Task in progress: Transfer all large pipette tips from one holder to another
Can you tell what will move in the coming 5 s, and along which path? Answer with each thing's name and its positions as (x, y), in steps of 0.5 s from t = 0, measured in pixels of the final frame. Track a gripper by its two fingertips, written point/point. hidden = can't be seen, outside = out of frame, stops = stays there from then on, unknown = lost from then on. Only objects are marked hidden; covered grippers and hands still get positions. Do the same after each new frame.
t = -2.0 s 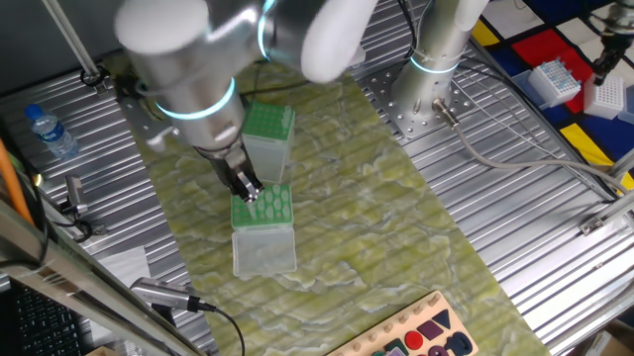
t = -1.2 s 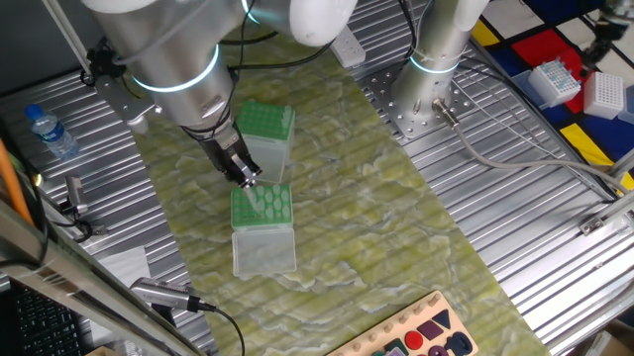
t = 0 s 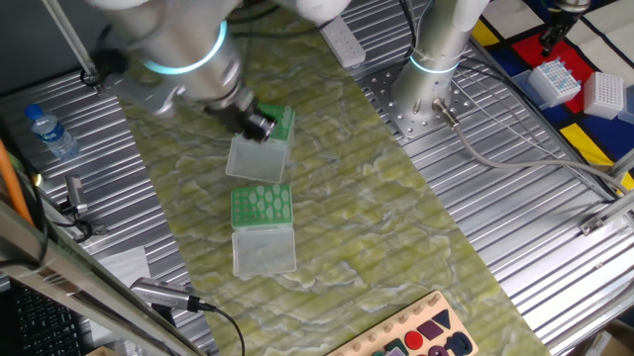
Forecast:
clear pipette tip: (261, 150) (272, 132) (279, 126) (278, 126) (276, 126) (279, 120) (282, 114) (282, 112) (281, 113) (279, 116) (283, 120)
white holder with blue tips: (549, 85) (549, 85) (549, 85) (552, 88) (556, 91) stops
gripper: (259, 137)/(255, 135) (270, 117)/(265, 115) (277, 112)/(273, 111) (276, 113)/(272, 111) (275, 114)/(271, 112) (280, 104)/(276, 101) (283, 97)/(279, 95) (282, 98)/(278, 96) (280, 100)/(276, 98) (279, 102)/(275, 101) (283, 106)/(279, 104)

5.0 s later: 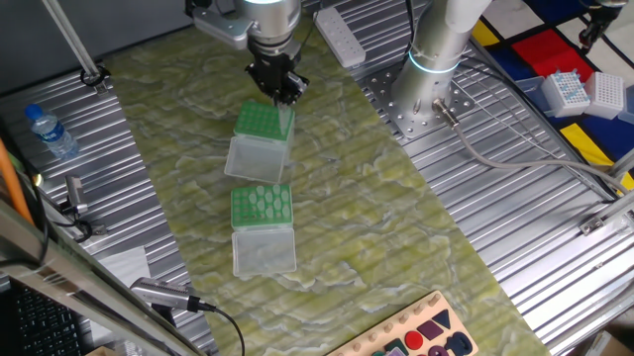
clear pipette tip: (283, 120) (284, 131) stops
gripper: (283, 106)/(279, 104) (285, 109)/(276, 105) (283, 125)/(272, 119) (267, 159)/(267, 159) (255, 182)/(255, 182) (252, 192)/(248, 186) (249, 199)/(245, 192) (250, 205)/(246, 197) stops

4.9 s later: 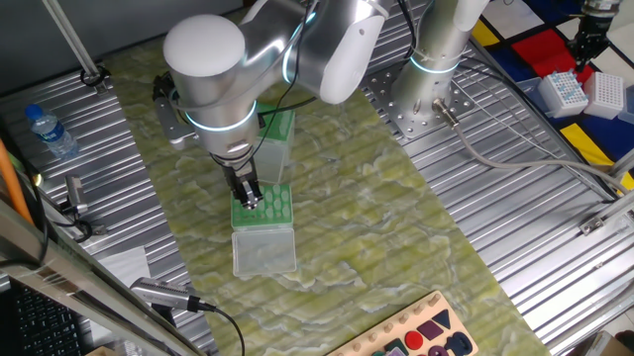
clear pipette tip: (255, 205) (255, 205) (255, 204) (255, 204) (254, 196) (255, 185) (261, 174) (260, 158) (261, 128) (269, 104) (274, 97)
gripper: (250, 204)/(247, 196) (252, 204)/(249, 197) (255, 202)/(251, 195) (253, 200)/(252, 197) (251, 186)/(249, 182) (252, 167)/(250, 164) (257, 158)/(254, 155) (257, 142)/(253, 139) (258, 111)/(254, 109) (268, 90)/(264, 88) (274, 82)/(270, 81)

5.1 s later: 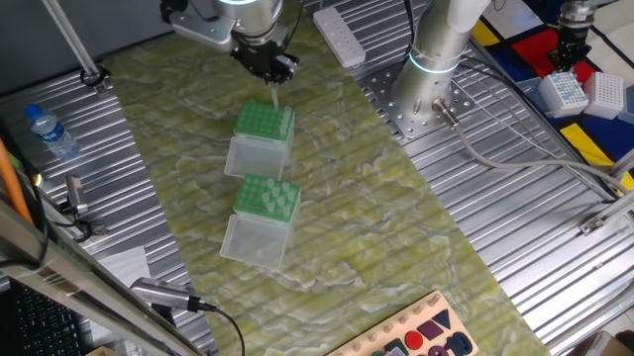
clear pipette tip: (274, 96) (275, 96) (276, 96) (277, 97) (279, 99) (279, 100) (281, 106) (282, 113) stops
gripper: (274, 83)/(270, 81) (274, 83)/(270, 82) (275, 83)/(271, 82) (277, 84)/(273, 83) (278, 86)/(275, 84) (279, 87)/(275, 85) (281, 88)/(277, 87) (283, 91)/(271, 87) (276, 113)/(262, 106) (269, 158)/(262, 154) (267, 175)/(259, 171)

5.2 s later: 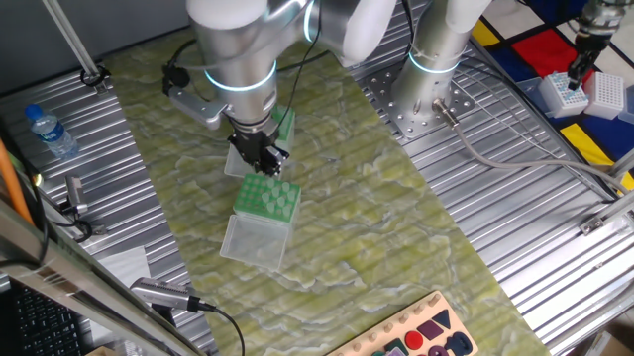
clear pipette tip: (271, 190) (271, 190) (271, 190) (271, 190) (271, 190) (271, 190) (271, 190) (271, 190) (272, 189) (274, 186) (274, 176)
gripper: (268, 175)/(261, 170) (271, 181)/(264, 177) (275, 183)/(268, 178) (275, 183)/(268, 178) (275, 183)/(267, 178) (277, 178)/(269, 174) (277, 180)/(269, 176) (276, 183)/(269, 178) (274, 181)/(271, 179) (276, 175)/(272, 173) (277, 161)/(274, 159)

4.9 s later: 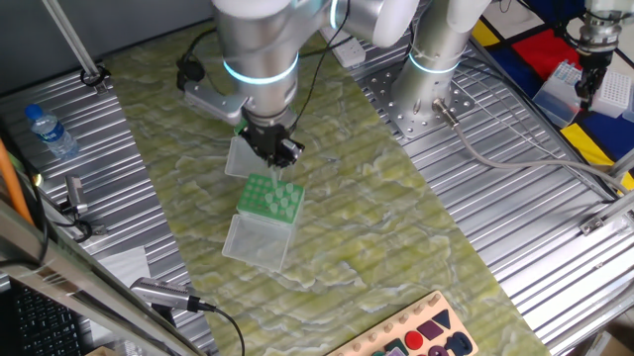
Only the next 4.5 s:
clear pipette tip: (275, 179) (270, 163) (266, 143) (265, 120) (266, 105) (264, 106) (264, 106) (265, 104) (269, 98) (270, 96)
gripper: (277, 166)/(273, 164) (273, 152)/(270, 150) (269, 132)/(265, 131) (267, 103)/(263, 101) (266, 87)/(262, 86) (267, 87)/(263, 86) (267, 87)/(264, 85) (266, 88)/(263, 86) (272, 79)/(268, 77) (274, 78)/(270, 76)

